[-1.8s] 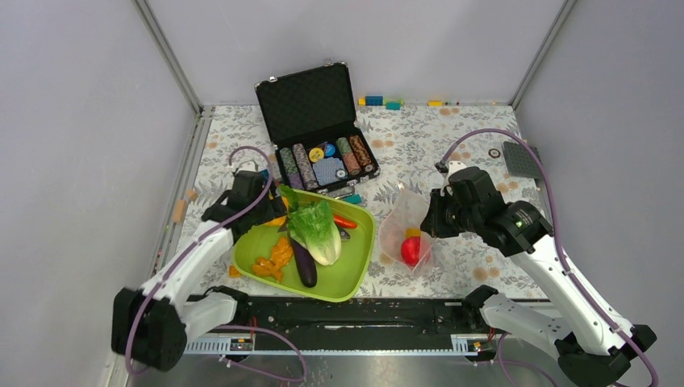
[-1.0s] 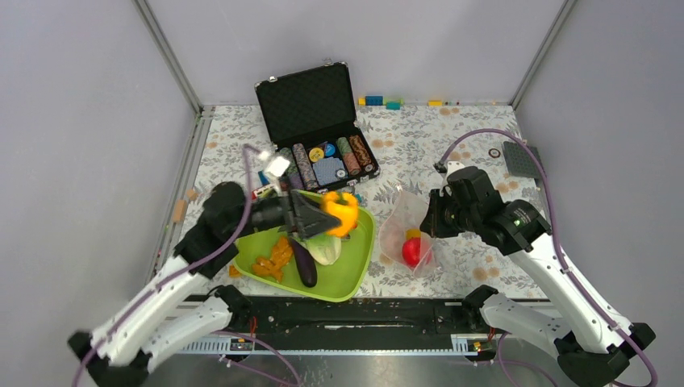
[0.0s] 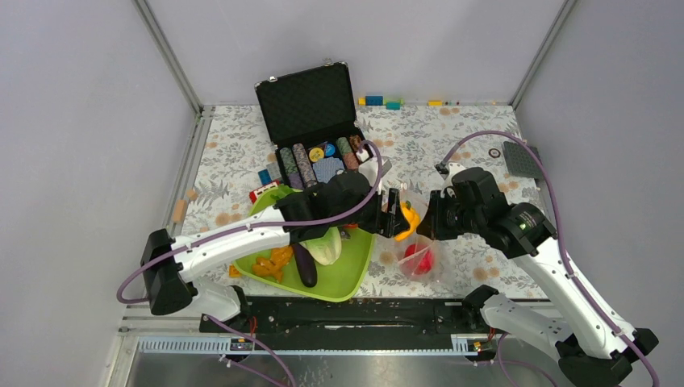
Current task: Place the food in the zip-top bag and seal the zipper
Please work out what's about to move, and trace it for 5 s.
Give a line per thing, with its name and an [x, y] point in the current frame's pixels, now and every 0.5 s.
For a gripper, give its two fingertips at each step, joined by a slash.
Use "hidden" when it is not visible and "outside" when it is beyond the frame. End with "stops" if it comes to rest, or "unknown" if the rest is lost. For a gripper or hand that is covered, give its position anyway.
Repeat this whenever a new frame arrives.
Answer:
yellow bell pepper: [405, 221] [409, 232] [414, 244] [417, 239] [431, 224] [433, 225] [430, 226] [430, 227] [430, 229] [429, 230] [423, 232]
green lettuce: [316, 231] [316, 231] [316, 231] [316, 231] [316, 231] [316, 231] [317, 231] [321, 230] [321, 230] [321, 216] [339, 194]
clear zip-top bag: [416, 238] [416, 239] [417, 239] [416, 237] [430, 224] [430, 223] [428, 223] [428, 224] [429, 226] [427, 227] [420, 229]
red tomato: [419, 259] [424, 261] [430, 264] [429, 263] [434, 250] [439, 251] [442, 251] [443, 252] [444, 253] [444, 254] [435, 257]
robot's left gripper: [387, 218]/[408, 226] [389, 228]/[417, 243] [364, 226]/[394, 240] [390, 225]/[391, 226] [404, 190]/[404, 190] [366, 190]/[399, 201] [294, 224]/[324, 222] [298, 223]/[326, 215] [313, 222]/[319, 221] [309, 214]/[313, 213] [335, 186]/[339, 187]
robot's right gripper: [418, 229]/[418, 229] [416, 229]/[416, 229] [419, 230]/[419, 230] [434, 226]/[434, 226] [457, 217]/[457, 217] [444, 210]/[444, 210] [437, 210]/[438, 210] [436, 212]/[436, 212] [437, 212]/[437, 212] [439, 213]/[439, 212] [428, 214]/[429, 214]

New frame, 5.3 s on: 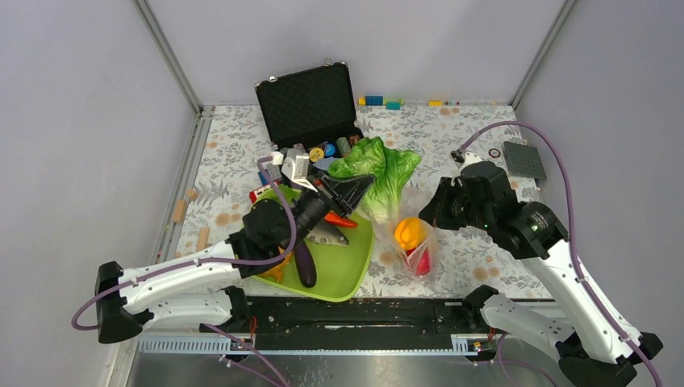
green lettuce: [377, 175] [390, 185] [397, 202] [396, 215] [393, 222] [391, 227] [389, 229] [394, 232] [399, 237] stops
red tomato: [418, 260] [405, 262] [421, 264] [423, 259] [434, 257] [435, 250] [431, 247] [424, 246] [421, 244] [422, 236] [431, 227]
robot's left gripper: [369, 172]/[373, 174] [381, 178]/[385, 181] [392, 201]/[396, 204] [385, 209]/[398, 221] [355, 213]/[378, 231] [328, 232]/[348, 239] [340, 238]/[364, 243] [370, 230]/[394, 240] [372, 234]/[392, 241] [376, 233]/[391, 235] [392, 233]/[393, 233]
robot's right gripper: [421, 214]/[421, 214] [411, 214]/[411, 214] [415, 210]/[415, 210] [419, 209]/[419, 210] [420, 209]/[420, 209] [419, 208]/[419, 208] [414, 207]/[414, 207] [407, 208]/[407, 208] [406, 203]/[406, 203] [410, 199]/[410, 199] [415, 198]/[415, 198]

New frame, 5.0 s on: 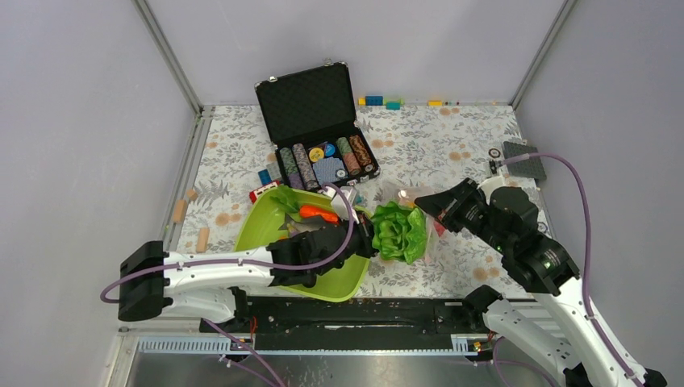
yellow bell pepper: hidden hidden [389, 237] [389, 237] hidden [419, 228] hidden hidden hidden hidden hidden
green lettuce: [400, 232] [401, 223] [410, 223] [410, 224] [420, 221] [449, 214] [444, 230] [433, 236] stops
clear zip-top bag: [408, 222] [407, 230] [407, 228] [407, 227] [419, 223] [445, 217] [444, 227] [431, 229] stops
red tomato: [432, 227] [404, 258] [392, 257] [390, 255] [401, 254] [428, 254] [457, 257] stops
robot's left gripper: [392, 232]/[392, 232] [374, 205]/[375, 206] [377, 204]/[386, 205] [373, 215]/[388, 218] [393, 218]/[393, 219] [435, 201]/[436, 201] [398, 226]/[405, 228] [343, 218]/[374, 227] [285, 238]/[313, 228] [290, 245]/[310, 235] [299, 246]/[310, 240]
robot's right gripper: [416, 199]/[416, 199] [439, 215]/[439, 215] [440, 221]/[441, 221] [435, 223]/[436, 223] [456, 203]/[458, 203] [502, 187]/[502, 187] [472, 204]/[472, 204] [434, 204]/[434, 204] stops

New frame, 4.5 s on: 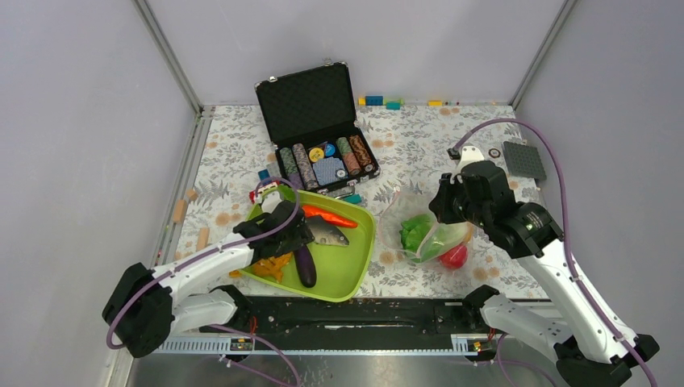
green lettuce: [432, 236] [433, 236] [436, 235] [433, 237] [423, 239] [414, 240] [420, 245] [417, 250] [415, 247] [414, 243] [409, 248]
purple eggplant: [302, 258] [309, 256] [310, 249] [321, 214] [372, 185] [392, 208] [401, 231] [405, 247] [400, 251] [394, 247] [380, 253]
clear zip-top bag: [429, 229] [430, 229] [435, 227] [429, 228] [421, 231] [411, 235] [412, 237] [412, 241] [410, 239] [406, 239] [396, 249]
red tomato: [452, 254] [453, 254] [456, 255] [454, 255] [445, 256] [429, 261] [428, 260] [426, 263] stops
robot's left gripper: [290, 245]/[310, 236] [299, 246]/[310, 240] [299, 237]/[310, 232] [309, 196]/[320, 193] [370, 165]/[382, 167] [391, 197]/[403, 203] [401, 220]/[412, 229] [413, 236]/[422, 247] [405, 226]/[419, 231] [389, 223]/[403, 222] [369, 226]/[404, 233]
robot's right gripper: [431, 204]/[431, 204] [434, 203]/[434, 203] [447, 192]/[447, 192] [434, 198]/[434, 198] [428, 200]/[428, 200] [422, 194]/[422, 194] [424, 193]/[424, 193] [424, 193]/[424, 193] [426, 190]/[426, 190] [425, 192]/[426, 192] [427, 185]/[428, 186]

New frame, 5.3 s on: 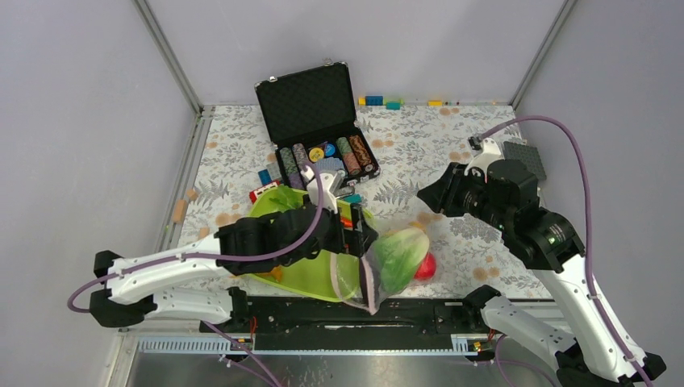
green lettuce: [400, 260] [399, 270] [399, 272] [401, 267] [437, 227] [468, 210] [444, 213] [433, 216] stops
purple eggplant: [369, 276] [368, 286] [368, 289] hidden [431, 227] [449, 206] [415, 204] [401, 205] stops
knobbly orange food piece: [274, 259] [274, 259] [274, 259] [274, 259] [274, 259] [274, 259] [274, 259] [274, 259] [275, 257] [280, 251] [302, 229]
clear zip-top bag: [385, 266] [382, 276] [382, 278] [385, 277] [435, 226] [458, 205] [431, 206] [419, 208] stops
red tomato: [422, 266] [427, 268] hidden [429, 264] hidden [493, 219] [463, 230] [453, 233] stops
robot's left gripper: [344, 225]/[376, 233] [279, 246]/[304, 242] [271, 253]/[302, 244] [268, 255]/[298, 245] [283, 242]/[315, 234] [280, 226]/[312, 217] [270, 234]/[301, 223] [269, 259]/[298, 247] [276, 257]/[296, 250] [285, 250]/[297, 245] [289, 236]/[301, 231]
robot's right gripper: [419, 192]/[426, 192] [368, 245]/[385, 229] [340, 288]/[361, 259] [372, 282]/[379, 275] [453, 204]/[453, 204] [494, 162]/[494, 162] [420, 193]/[420, 193] [411, 193]/[412, 193] stops

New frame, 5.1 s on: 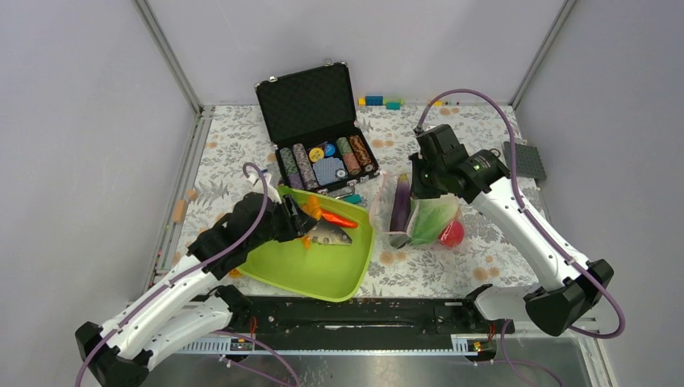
green lettuce: [430, 220] [416, 229] [411, 234] [415, 234] [421, 231] [420, 229] [414, 230] [415, 233] [420, 236] [420, 236] [403, 221]
purple eggplant: [401, 210] [391, 220] [390, 230] [394, 230] [401, 228] [401, 225] [398, 220] [398, 221] [401, 226] [399, 227] [417, 204]
knobbly orange food piece: [310, 221] [374, 190] [405, 199] [404, 212] [410, 207] [407, 206] [401, 214] [401, 224] [401, 229] [398, 230] [424, 214]
clear zip-top bag: [418, 212] [405, 221] [401, 229] [406, 227] [413, 224] [410, 220] [404, 218] [407, 222] [410, 226] [409, 227] [414, 210]
red tomato: [450, 233] [435, 238] [429, 243] [431, 242] [436, 242] [432, 239] [423, 242] [424, 250] [432, 250] [433, 250] [399, 240]
robot's left gripper: [305, 224]/[316, 221] [382, 189]/[384, 196] [405, 199]/[405, 210] [399, 211]/[400, 223] [412, 206]/[414, 216] [409, 210]/[412, 220] [401, 210]/[411, 233] [384, 207]/[407, 224] [353, 209]/[378, 221] [371, 226]/[373, 226] [408, 191]/[409, 191]
robot's right gripper: [412, 193]/[412, 193] [401, 199]/[402, 199] [401, 198]/[401, 198] [410, 197]/[410, 197] [416, 196]/[416, 196] [414, 188]/[414, 188] [417, 187]/[417, 187] [421, 187]/[421, 187] [421, 195]/[421, 195] [422, 197]/[422, 197] [452, 199]/[452, 199]

